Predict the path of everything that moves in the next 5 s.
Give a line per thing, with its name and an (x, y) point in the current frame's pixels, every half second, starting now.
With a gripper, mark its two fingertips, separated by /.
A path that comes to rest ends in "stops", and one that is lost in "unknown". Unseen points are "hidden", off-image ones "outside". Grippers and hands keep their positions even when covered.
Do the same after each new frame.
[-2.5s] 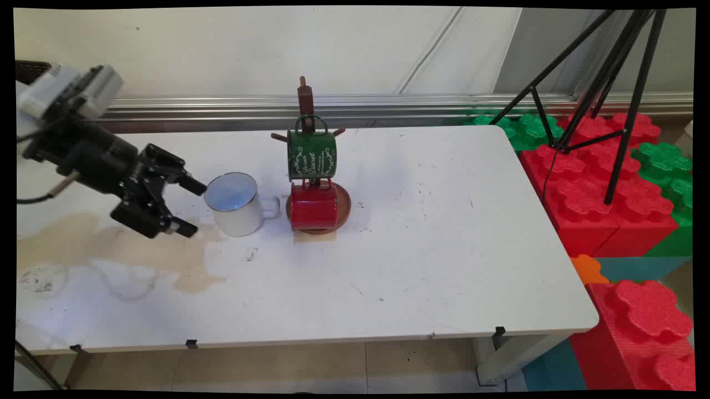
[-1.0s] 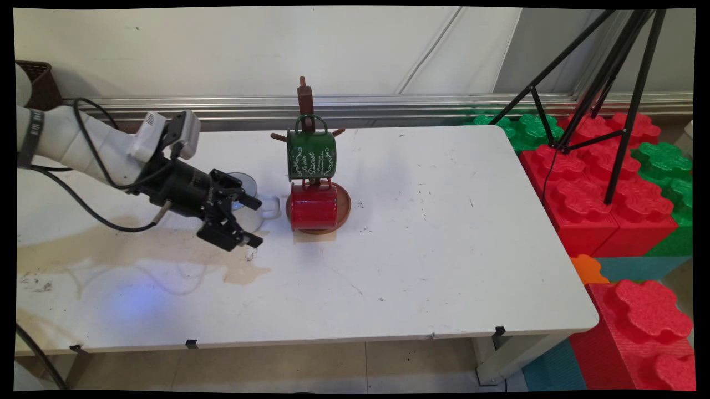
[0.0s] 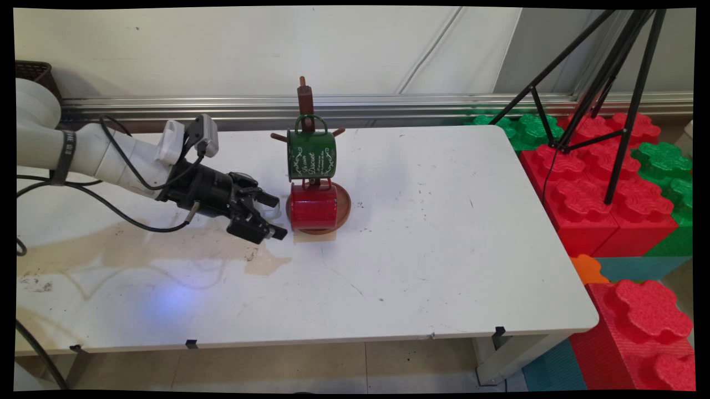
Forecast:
black robot gripper: (277, 203)/(285, 235) (281, 202)/(291, 232) (284, 199)/(294, 229) (286, 199)/(296, 228) (287, 199)/(298, 226) (291, 198)/(301, 225) (294, 198)/(304, 224) (299, 202)/(307, 221) (301, 212)/(305, 218) (300, 216)/(303, 221) (299, 218)/(301, 223)

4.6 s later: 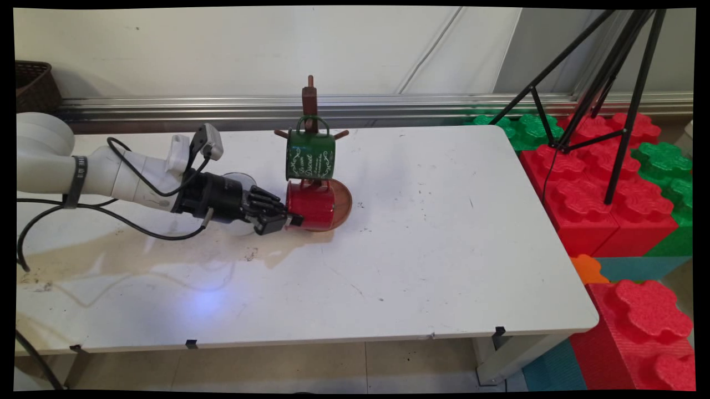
red mug: (311, 205) (311, 208) (310, 212) (301, 220) (286, 225) (259, 226) (228, 224) (197, 226) (168, 228) (147, 216) (138, 223)
black robot gripper: (300, 216)/(303, 222) (298, 218)/(301, 223) (297, 221)/(299, 226) (288, 228)/(290, 234) (269, 234)/(271, 240) (243, 235)/(243, 240) (212, 233)/(212, 239) (180, 235)/(180, 241) (150, 236)/(149, 242) (130, 225)/(129, 230) (122, 232)/(121, 237)

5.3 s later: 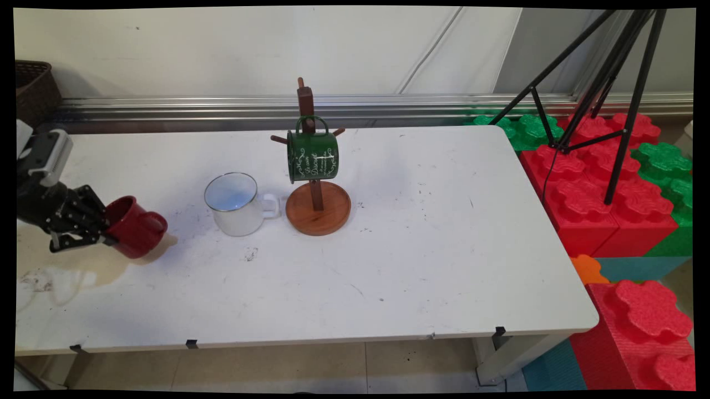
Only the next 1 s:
black robot gripper: (118, 236)/(117, 242) (118, 241)/(115, 249) (120, 236)/(117, 258)

